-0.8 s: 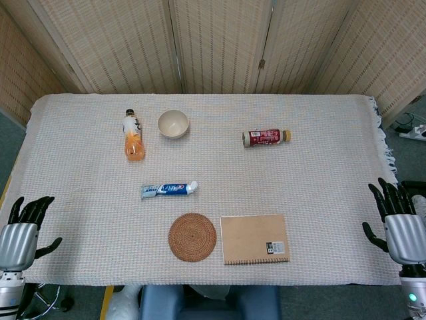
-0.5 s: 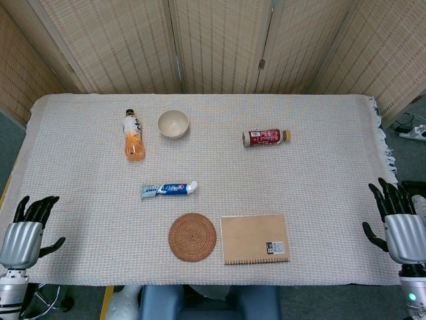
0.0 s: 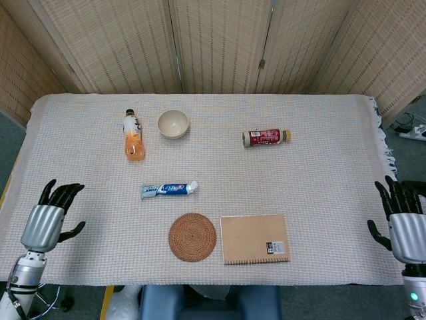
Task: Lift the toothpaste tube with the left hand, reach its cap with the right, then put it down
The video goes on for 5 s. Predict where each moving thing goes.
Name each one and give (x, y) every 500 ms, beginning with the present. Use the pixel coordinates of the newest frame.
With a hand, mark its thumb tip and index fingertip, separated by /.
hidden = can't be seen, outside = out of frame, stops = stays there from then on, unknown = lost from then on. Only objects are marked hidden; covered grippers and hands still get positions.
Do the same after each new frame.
blue and white toothpaste tube: (169, 190) (169, 190) (169, 190) (169, 190) (168, 190) (166, 189) (164, 190) (162, 189) (169, 191) (187, 199) (204, 206)
left robot hand: (85, 223)/(84, 186) (127, 207)/(137, 176) (147, 204)/(156, 178) (162, 201)/(170, 180) (159, 197)/(165, 181) (156, 194)/(161, 181) (160, 197)/(165, 183) (159, 195)/(162, 183) (166, 197)/(167, 185) (183, 205)/(185, 193) (200, 213)/(203, 199)
right robot hand: (369, 221)/(375, 182) (374, 220)/(381, 181) (375, 220)/(383, 181) (376, 221)/(383, 181) (375, 222)/(383, 182) (374, 224)/(382, 184) (375, 225)/(383, 186) (372, 224)/(380, 185) (345, 221)/(344, 182) (293, 222)/(281, 195) (253, 224)/(237, 207)

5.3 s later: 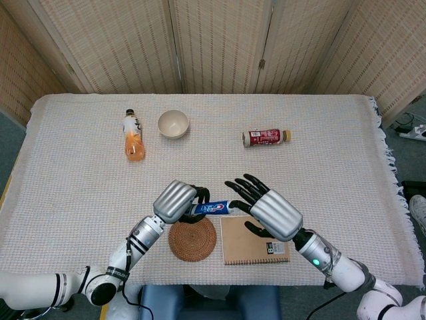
blue and white toothpaste tube: (206, 209) (207, 206) (208, 204) (210, 204) (212, 204) (211, 205) (210, 204) (208, 203) (192, 199) (175, 185) (177, 187)
left robot hand: (204, 215)/(207, 201) (203, 212)/(205, 199) (206, 211)/(206, 197) (209, 211)/(209, 197) (212, 212)/(212, 198) (213, 212)/(213, 198) (213, 211)/(213, 197) (209, 209)/(210, 196) (191, 205)/(194, 191) (169, 194)/(176, 172) (136, 193)/(138, 162)
right robot hand: (246, 223)/(230, 205) (251, 219)/(238, 202) (248, 225)/(235, 191) (236, 236)/(221, 181) (223, 237)/(209, 176) (216, 232)/(202, 172) (216, 230)/(201, 169) (226, 228)/(211, 164) (247, 221)/(237, 158) (271, 216)/(269, 159) (308, 215)/(309, 164)

